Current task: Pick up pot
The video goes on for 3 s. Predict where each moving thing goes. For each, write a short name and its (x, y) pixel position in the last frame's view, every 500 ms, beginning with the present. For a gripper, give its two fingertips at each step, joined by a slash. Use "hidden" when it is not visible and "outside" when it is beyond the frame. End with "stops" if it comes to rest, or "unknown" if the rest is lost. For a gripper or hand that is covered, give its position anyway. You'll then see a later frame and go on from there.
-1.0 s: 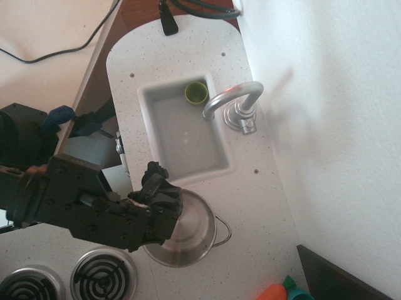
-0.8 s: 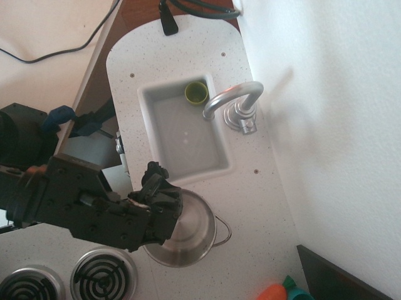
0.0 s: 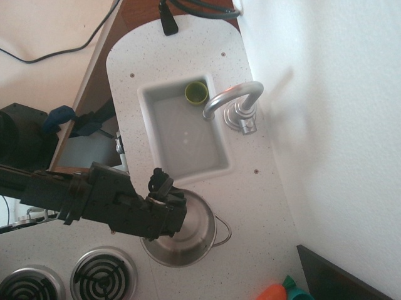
steel pot: (179, 227) (179, 227) (174, 234) (168, 241) (167, 244) (164, 249) (158, 261)
black robot gripper: (170, 181)/(168, 219) (168, 185)/(167, 215) (169, 196)/(169, 203) (171, 201)/(170, 207) (170, 205)/(169, 211) (168, 209)/(166, 215) (164, 219)/(162, 226)

